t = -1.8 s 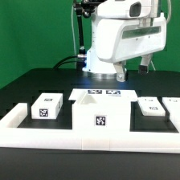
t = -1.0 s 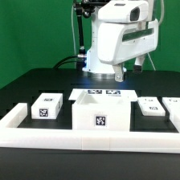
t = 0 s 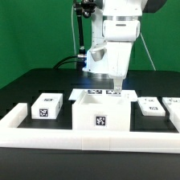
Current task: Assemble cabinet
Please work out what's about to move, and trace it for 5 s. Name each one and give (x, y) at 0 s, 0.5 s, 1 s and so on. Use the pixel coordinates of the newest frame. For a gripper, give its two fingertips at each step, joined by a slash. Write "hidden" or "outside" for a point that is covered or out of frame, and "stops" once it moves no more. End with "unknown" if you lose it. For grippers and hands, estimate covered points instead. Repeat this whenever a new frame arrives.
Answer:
white cabinet body: (102, 112) (102, 112) (102, 112) (101, 112) (101, 111) (103, 113) (123, 118) (148, 120) (150, 119) (152, 119) (152, 120)
gripper: (118, 90)/(119, 83) (115, 103)/(117, 94) (114, 107)/(116, 98) (115, 103)/(115, 102) (115, 102)/(115, 102) (115, 102)/(115, 102) (129, 106)/(129, 105) (152, 109)/(152, 109) (154, 109)/(154, 109) (158, 109)/(158, 108) (157, 111)/(156, 107)

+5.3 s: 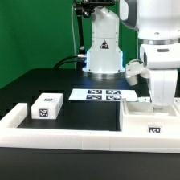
gripper: (157, 114)/(154, 105) (158, 116)/(154, 104) (158, 103)/(154, 92) (166, 85)/(160, 76) (174, 86)/(169, 78) (177, 88)/(172, 80) (178, 98)/(173, 89) (176, 107)/(172, 97) (175, 104)/(173, 101) (174, 102)/(174, 102) (174, 98)/(174, 98)

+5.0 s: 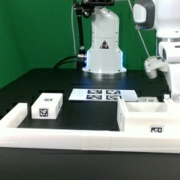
white cabinet door: (178, 103) (163, 97) (151, 91) (151, 91) (151, 91) (153, 93) (152, 94) (154, 92) (155, 93) (158, 95) (159, 98)
gripper: (174, 98)/(174, 98) (160, 83)/(160, 82) (146, 86)/(145, 85) (147, 84)/(147, 83) (147, 85)/(146, 84) (148, 87)/(148, 86) (148, 87)/(147, 87) (149, 86)/(148, 85) (151, 86)/(151, 86) (152, 87)/(152, 86) (153, 92)/(153, 91)

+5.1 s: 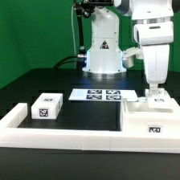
white cabinet door: (159, 99) (162, 104) (165, 109) stops
gripper: (153, 92)/(153, 91) (155, 96)/(155, 96) (159, 103)/(159, 102) (159, 103)/(158, 101) (160, 81)/(158, 75) (159, 80)/(157, 75) (154, 83)/(153, 77) (155, 85)/(155, 78) (154, 92)/(152, 85) (155, 93)/(152, 86) (154, 102)/(152, 94)

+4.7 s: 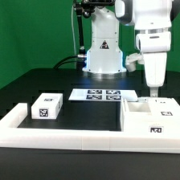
white cabinet door: (152, 107) (152, 107) (152, 106) (148, 102) (144, 98) (137, 93) (131, 88) (134, 86) (136, 88) (138, 89) (133, 91)
gripper: (154, 98)/(152, 90) (153, 105)/(152, 96) (153, 105)/(152, 99) (153, 102)/(153, 101) (153, 102)/(153, 101) (138, 89)/(138, 89) (130, 84)/(130, 83) (134, 83)/(133, 82) (136, 85)/(136, 84) (138, 86)/(138, 85) (128, 89)/(128, 88)

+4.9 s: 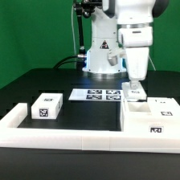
white cabinet door: (134, 91) (126, 91) (126, 90) (129, 88) (131, 89) (134, 91) (135, 93) (136, 96) (136, 97) (137, 102) (139, 106)
gripper: (132, 88)/(132, 87) (124, 88)/(123, 87) (124, 88)/(124, 87) (128, 84)/(128, 84) (131, 85)/(130, 84) (133, 88)/(133, 87) (134, 90)/(133, 90) (135, 93)/(134, 92) (134, 93)/(134, 92) (137, 99)/(137, 99) (138, 101)/(138, 100)

